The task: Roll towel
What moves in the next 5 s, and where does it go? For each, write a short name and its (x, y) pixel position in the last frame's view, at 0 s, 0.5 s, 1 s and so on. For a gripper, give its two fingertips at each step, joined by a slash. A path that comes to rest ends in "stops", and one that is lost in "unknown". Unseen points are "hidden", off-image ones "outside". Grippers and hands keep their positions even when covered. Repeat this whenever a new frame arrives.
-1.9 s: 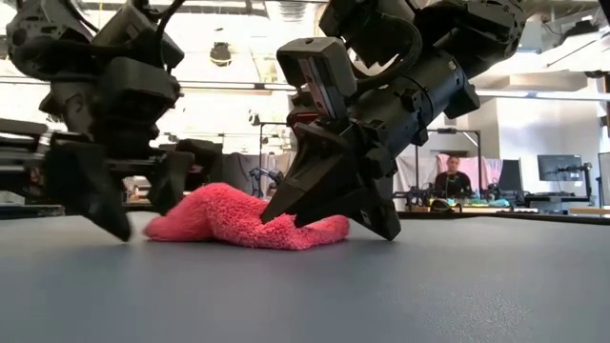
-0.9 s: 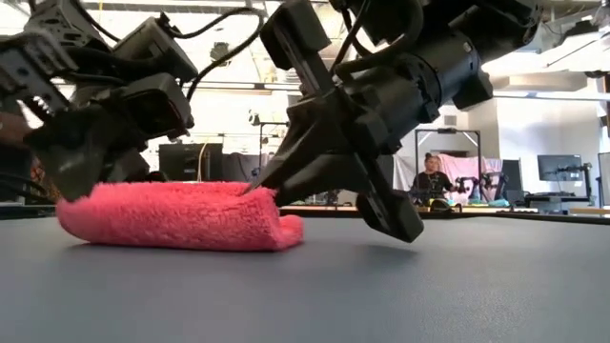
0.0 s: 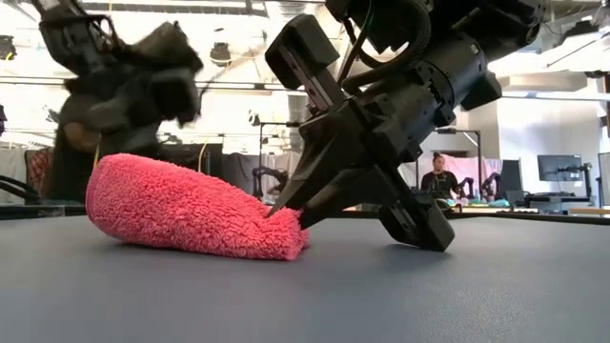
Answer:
robot's left gripper: (114, 144)/(108, 128) (213, 122)/(212, 120) (223, 149)/(223, 149) (207, 183)/(207, 183) (175, 216)/(175, 216) (191, 215)/(191, 215) (215, 182)/(211, 175) (221, 137)/(215, 127) (197, 177)/(195, 176) (214, 180)/(214, 180) (215, 147)/(215, 147)
robot's right gripper: (283, 288)/(287, 291) (280, 284)/(283, 288) (278, 281)/(281, 285) (278, 281)/(281, 284) (259, 261)/(266, 269) (267, 269)/(275, 276) (261, 261)/(280, 281) (256, 255)/(285, 285) stops

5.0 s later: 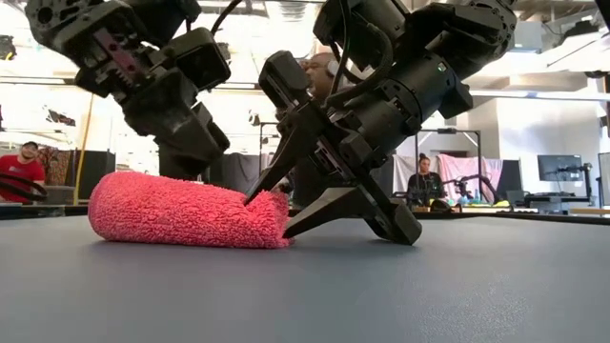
robot's left gripper: (215, 147)/(215, 147) (199, 217)/(199, 217) (205, 223)/(205, 223) (207, 226)/(207, 226) (201, 229)/(201, 229) (198, 230)/(198, 230) (196, 228)/(196, 228) (192, 214)/(190, 211) (200, 182)/(195, 163) (158, 176)/(150, 160) (169, 166)/(154, 154)
robot's right gripper: (256, 254)/(284, 283) (257, 256)/(286, 284) (253, 239)/(285, 274) (254, 221)/(284, 256) (278, 182)/(304, 212) (268, 179)/(282, 198) (250, 183)/(258, 192) (257, 242)/(264, 242) (260, 245)/(265, 245) stops

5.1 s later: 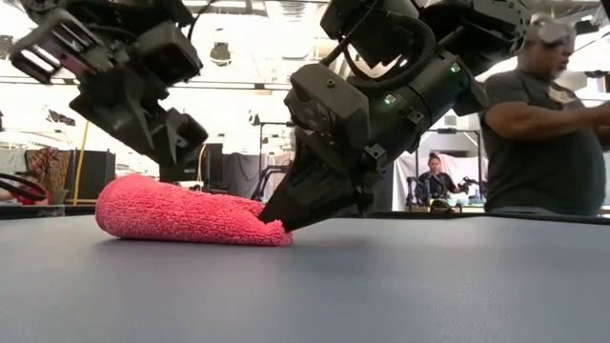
pink towel: (189, 212) (189, 212) (189, 212) (190, 218) (172, 216) (150, 213) (132, 210) (136, 211) (132, 213) (141, 211) (151, 209)
robot's left gripper: (168, 161)/(151, 149) (166, 146)/(141, 138) (176, 163)/(133, 153) (158, 211)/(96, 212) (128, 241)/(114, 239) (74, 221)/(73, 220) (61, 231)/(60, 230) (65, 235)/(65, 234) (65, 233)/(64, 232) (57, 242)/(46, 225) (109, 190)/(98, 168)
robot's right gripper: (258, 241)/(266, 247) (258, 241)/(266, 247) (258, 241)/(266, 246) (257, 241)/(266, 247) (258, 243)/(271, 259) (259, 242)/(273, 258) (218, 152)/(224, 164) (206, 204)/(215, 198) (172, 246)/(185, 228) (205, 273)/(208, 274) (228, 293)/(231, 297)

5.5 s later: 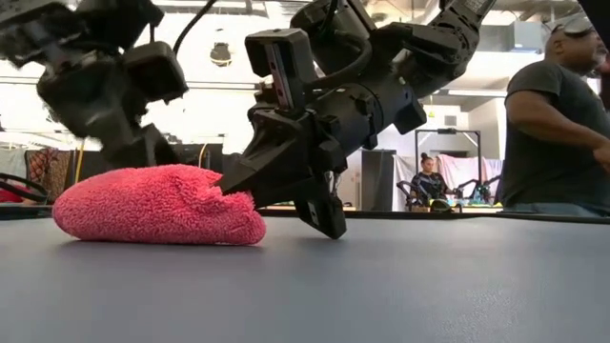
pink towel: (160, 207) (164, 210) (177, 210) (181, 210) (180, 215) (186, 218) (185, 216) (184, 220) (187, 217) stops
robot's left gripper: (151, 163)/(135, 141) (155, 226)/(140, 207) (153, 236)/(140, 218) (156, 236)/(146, 219) (155, 233)/(146, 214) (172, 210)/(166, 193) (185, 142)/(173, 120) (149, 221)/(136, 202) (153, 222)/(139, 204) (158, 224)/(145, 207) (146, 228)/(134, 209)
robot's right gripper: (229, 288)/(233, 293) (216, 269)/(227, 285) (276, 230)/(301, 258) (211, 118)/(215, 131) (219, 244)/(220, 244) (236, 262)/(237, 263) (236, 262)/(237, 263) (232, 248)/(233, 249) (226, 199)/(227, 201) (215, 175)/(216, 177) (272, 244)/(273, 245)

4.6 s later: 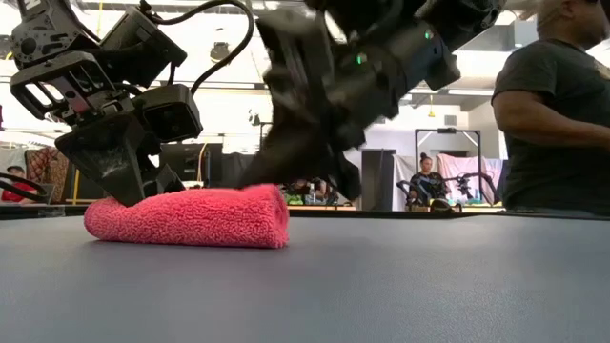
pink towel: (189, 217) (190, 219) (178, 214) (175, 214) (177, 216) (166, 212) (151, 207) (145, 205) (150, 206) (162, 206) (162, 206)
robot's left gripper: (158, 224)/(145, 207) (142, 220)/(131, 198) (168, 139)/(158, 114) (229, 115)/(215, 92) (244, 223)/(225, 209) (206, 257)/(203, 255) (150, 241)/(151, 241) (165, 200)/(166, 199) (163, 199)/(175, 186) (166, 191)/(177, 175) (179, 150)/(186, 137)
robot's right gripper: (227, 193)/(228, 194) (267, 237)/(268, 238) (271, 162)/(272, 163) (331, 137)/(332, 139) (384, 158)/(384, 160) (395, 168)/(396, 169) (391, 168)/(392, 170) (362, 166)/(363, 167) (352, 160)/(353, 161) stops

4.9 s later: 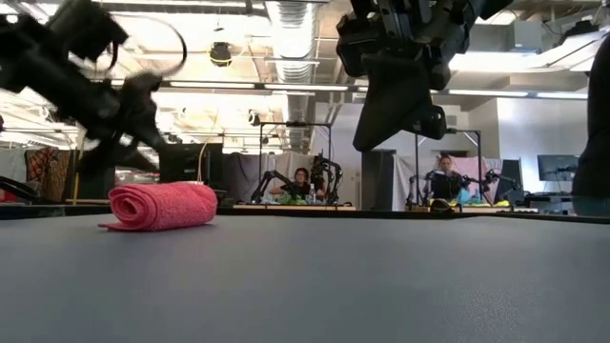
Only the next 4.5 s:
robot's left gripper: (166, 175)/(175, 161) (201, 168)/(202, 165) (207, 172)/(208, 171) (216, 181)/(216, 181) (230, 185)/(230, 185) (206, 132)/(206, 132) (178, 202)/(178, 202) (234, 76)/(234, 75) (174, 6)/(174, 6) (161, 67)/(161, 67)
robot's right gripper: (352, 159)/(353, 160) (344, 159)/(345, 161) (346, 156)/(347, 157) (345, 153)/(346, 155) (340, 149)/(341, 151) (321, 134)/(322, 136) (312, 133)/(313, 135) (320, 51)/(321, 54) (380, 31)/(380, 32) (424, 105)/(424, 107)

